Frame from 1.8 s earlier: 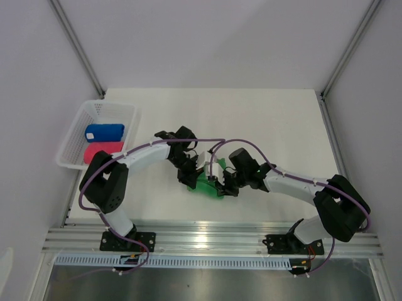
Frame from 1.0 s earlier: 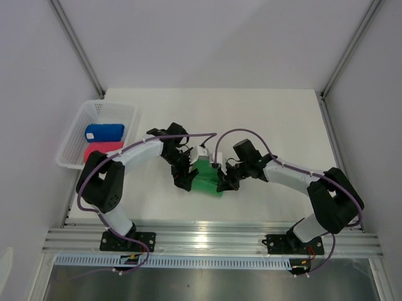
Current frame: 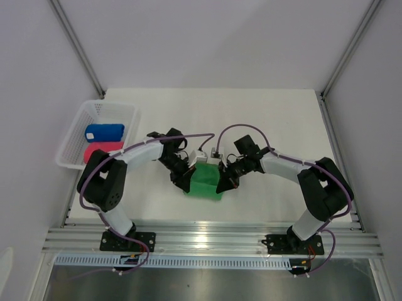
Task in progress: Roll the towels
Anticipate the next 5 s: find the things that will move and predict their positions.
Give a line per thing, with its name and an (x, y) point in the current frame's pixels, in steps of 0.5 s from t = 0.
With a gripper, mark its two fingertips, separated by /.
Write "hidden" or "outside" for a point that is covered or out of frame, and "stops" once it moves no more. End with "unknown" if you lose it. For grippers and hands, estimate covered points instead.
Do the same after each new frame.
green towel: (205, 181) (205, 182) (205, 181) (205, 180) (206, 179) (207, 179) (208, 178) (210, 178) (212, 176) (202, 189) (202, 192)
robot's left gripper: (189, 191)/(189, 192) (190, 189)/(190, 190) (190, 185)/(191, 185) (190, 182)/(192, 184) (189, 177)/(193, 181) (188, 163)/(193, 171) (190, 178)/(185, 194) (195, 175)/(190, 191) (196, 178)/(196, 178) (186, 190)/(186, 190) (188, 195)/(188, 195)
robot's right gripper: (216, 191)/(216, 191) (216, 180)/(219, 176) (215, 172)/(217, 168) (205, 178)/(205, 178) (208, 176)/(208, 176) (209, 175)/(209, 175) (209, 175)/(209, 175) (209, 175)/(209, 175) (212, 173)/(213, 172) (224, 164)/(227, 158) (220, 189)/(222, 179)

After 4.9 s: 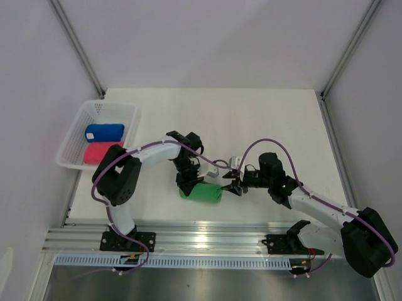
green towel: (202, 192) (202, 191) (202, 191) (205, 191) (209, 188) (209, 185) (209, 183) stops
robot's left gripper: (188, 194)/(188, 194) (189, 195)/(189, 195) (190, 195)/(190, 196) (191, 191)/(192, 196) (196, 188)/(197, 191) (194, 183)/(198, 185) (190, 161)/(198, 170) (189, 89)/(198, 110) (201, 177)/(195, 198) (208, 168)/(205, 189) (209, 171)/(207, 192)
robot's right gripper: (220, 188)/(222, 178) (215, 196)/(217, 183) (212, 198)/(215, 183) (217, 190)/(217, 190) (220, 187)/(221, 187) (221, 183)/(221, 183) (222, 180)/(222, 180) stops

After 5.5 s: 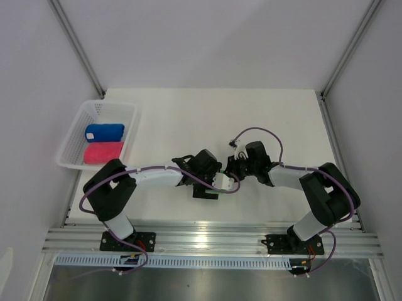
green towel: (209, 181) (209, 182) (205, 177) (201, 171) (195, 156) (166, 139) (125, 131) (104, 135) (100, 145) (98, 151) (97, 153)
robot's left gripper: (209, 174)/(206, 194) (208, 177)/(206, 190) (208, 178)/(206, 186) (197, 169)/(195, 175) (190, 154)/(188, 161) (167, 131)/(166, 137) (116, 127)/(118, 134) (97, 137)/(99, 143) (98, 146)/(99, 153) (99, 154)/(99, 161) (95, 149)/(96, 165)
robot's right gripper: (221, 178)/(222, 178) (230, 173)/(238, 171) (241, 168)/(250, 166) (247, 165)/(257, 163) (248, 165)/(258, 163) (247, 166)/(257, 165) (236, 157)/(245, 154) (224, 156)/(233, 153) (222, 159)/(231, 156) stops

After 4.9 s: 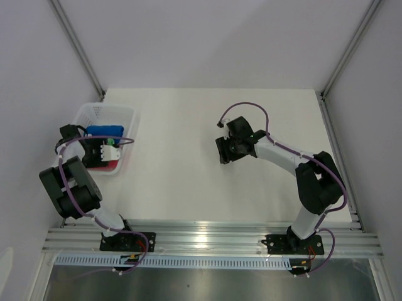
robot's left gripper: (96, 149)/(97, 163) (94, 151)/(95, 167) (93, 149)/(94, 165) (92, 150)/(93, 167) (86, 123)/(91, 143) (146, 116)/(161, 136) (152, 159)/(166, 175) (155, 154)/(169, 170) (156, 154)/(169, 170) (156, 155)/(170, 171) (160, 171)/(172, 189)
robot's right gripper: (221, 162)/(230, 158) (221, 163)/(230, 159) (222, 162)/(231, 158) (222, 162)/(231, 158) (222, 156)/(232, 152) (242, 122)/(263, 118) (251, 128)/(272, 128) stops

